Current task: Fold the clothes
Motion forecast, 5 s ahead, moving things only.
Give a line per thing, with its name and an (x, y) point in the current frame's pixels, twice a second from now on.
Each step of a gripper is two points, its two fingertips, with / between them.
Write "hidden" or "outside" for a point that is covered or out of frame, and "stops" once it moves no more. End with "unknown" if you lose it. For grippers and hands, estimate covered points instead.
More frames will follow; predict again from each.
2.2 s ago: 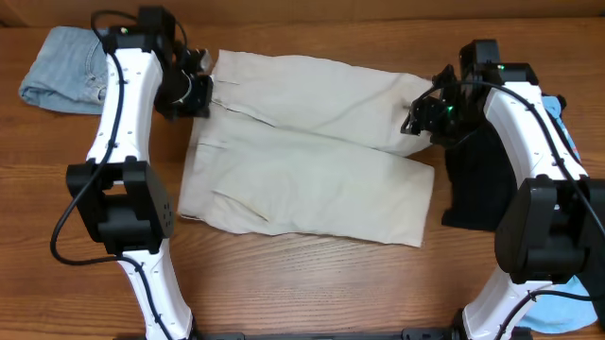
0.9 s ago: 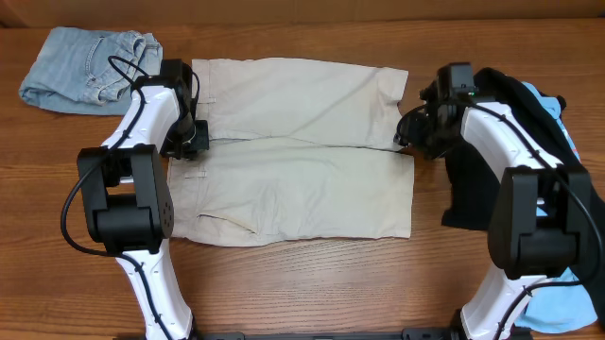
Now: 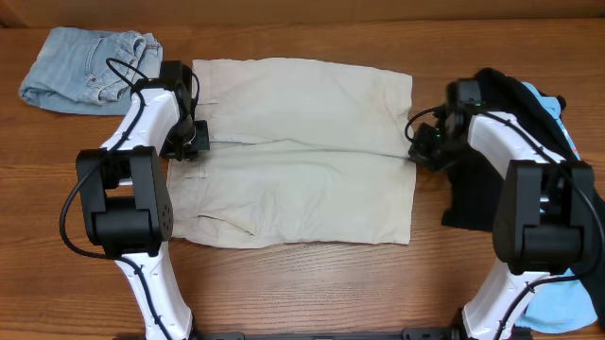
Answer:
robot's left gripper: (190, 156)/(190, 156) (179, 165)/(196, 163) (129, 94)/(181, 86) (118, 109)/(180, 95) (131, 233)/(168, 190) (165, 244)/(183, 218) (173, 241)/(187, 220) (180, 224)/(181, 222) stops
robot's right gripper: (414, 159)/(415, 159) (419, 144)/(438, 154) (451, 110)/(474, 121) (464, 178)/(494, 193) (439, 183)/(485, 216) (412, 189)/(460, 214) (401, 201)/(447, 221) (402, 206)/(441, 227) (391, 235)/(415, 254) (391, 240)/(410, 254) (407, 241)/(407, 242)

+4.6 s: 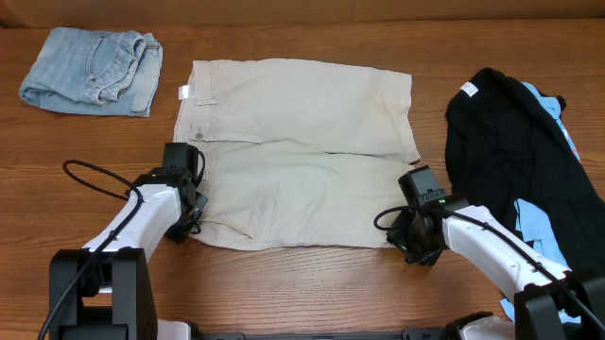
beige shorts: (289, 154) (293, 152) (299, 133) (302, 145) (302, 144) (298, 139) (294, 134) stops
robot's left gripper: (181, 224)/(181, 222) (181, 225)/(182, 224) (162, 171)/(163, 170) (150, 182)/(152, 181) (163, 185)/(165, 184) (165, 133)/(167, 132) (165, 110)/(172, 105) (154, 121)/(190, 98) (150, 135)/(193, 123) (156, 144)/(195, 138) (188, 140)/(195, 139)
robot's right gripper: (394, 242)/(408, 252) (412, 231)/(412, 231) (437, 173)/(437, 173) (451, 172)/(451, 172) (425, 143)/(425, 143) (407, 100)/(407, 100) (399, 92)/(400, 93) (384, 89)/(422, 102) (370, 112)/(409, 121) (356, 122)/(393, 127) (357, 121)/(392, 125)

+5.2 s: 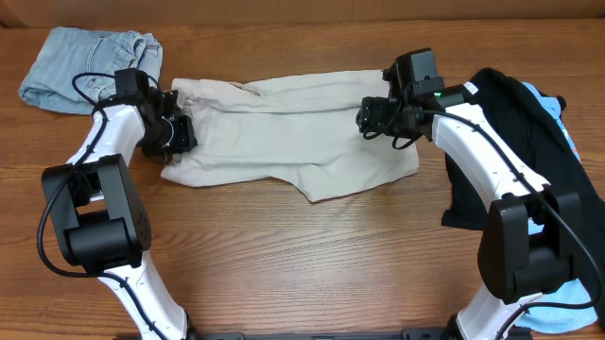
beige shorts: (292, 132) (285, 142) (268, 154) (273, 161) (296, 165) (302, 166) (307, 166) (313, 166) (316, 171) (318, 176) (320, 178)
robot's left gripper: (193, 141)/(194, 141) (185, 129)/(186, 128) (165, 121)/(166, 121) (201, 108)/(202, 109) (278, 123)/(279, 123) (313, 129)/(331, 137) (302, 77)/(345, 87) (230, 62)/(276, 63) (227, 69)/(273, 70) (228, 84)/(273, 85) (270, 124)/(311, 132)
robot's right gripper: (358, 121)/(389, 125) (368, 99)/(374, 100) (362, 120)/(362, 120) (343, 156)/(343, 156) (344, 157)/(344, 157) (377, 110)/(377, 110) (387, 103)/(404, 113) (341, 161)/(362, 164) (372, 187)/(372, 187) (377, 218)/(378, 219) (378, 143)/(414, 155)

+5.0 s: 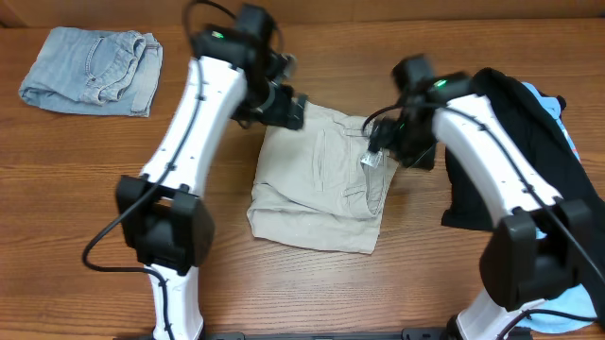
beige shorts: (320, 178) (320, 178) (292, 156) (283, 147) (283, 147) (288, 147) (290, 147) (284, 148) (261, 149) (226, 150) (209, 152)
robot's left gripper: (265, 120)/(306, 127) (289, 172)/(325, 190) (255, 151)/(289, 174) (275, 99)/(310, 123) (298, 128)/(330, 149) (328, 144)/(354, 171) (323, 142)/(347, 173) (317, 148)/(339, 179) (305, 152)/(325, 174) (248, 141)/(278, 160) (251, 123)/(288, 137)
robot's right gripper: (375, 149)/(409, 160) (416, 126)/(451, 145) (416, 125)/(451, 143) stops

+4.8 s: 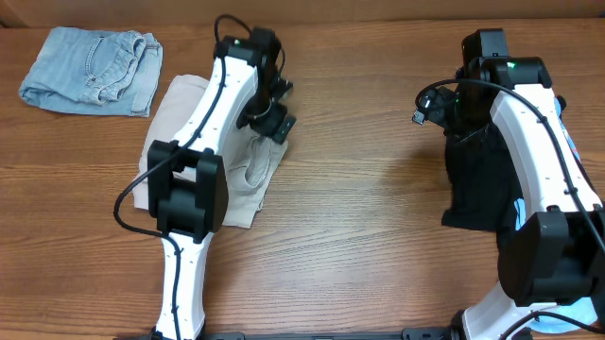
beige shorts: (209, 152) (209, 152) (208, 152) (208, 152) (207, 151) (194, 133) (200, 102) (135, 74) (43, 49) (5, 66) (31, 67)
robot's left gripper: (248, 125)/(283, 140) (252, 131)/(289, 141) (252, 144)/(283, 152) (254, 145)/(272, 151) (259, 146)/(260, 146) (222, 112)/(223, 112) (185, 47)/(187, 48) (94, 6)/(96, 7) outside outside (33, 7)/(35, 8)

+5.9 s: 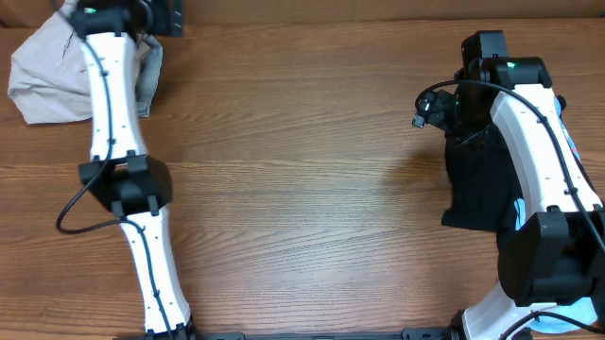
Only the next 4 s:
robot's left gripper: (127, 8)/(173, 11) (51, 19)/(99, 13) (98, 65)/(138, 59) (86, 30)/(133, 26) outside outside stops
robot's right gripper: (415, 125)/(452, 143) (414, 125)/(452, 143) (414, 126)/(452, 144) (432, 84)/(480, 102) (486, 51)/(550, 70) (531, 98)/(603, 111) (512, 34)/(582, 46) (445, 116)/(497, 116) (433, 184)/(479, 182)

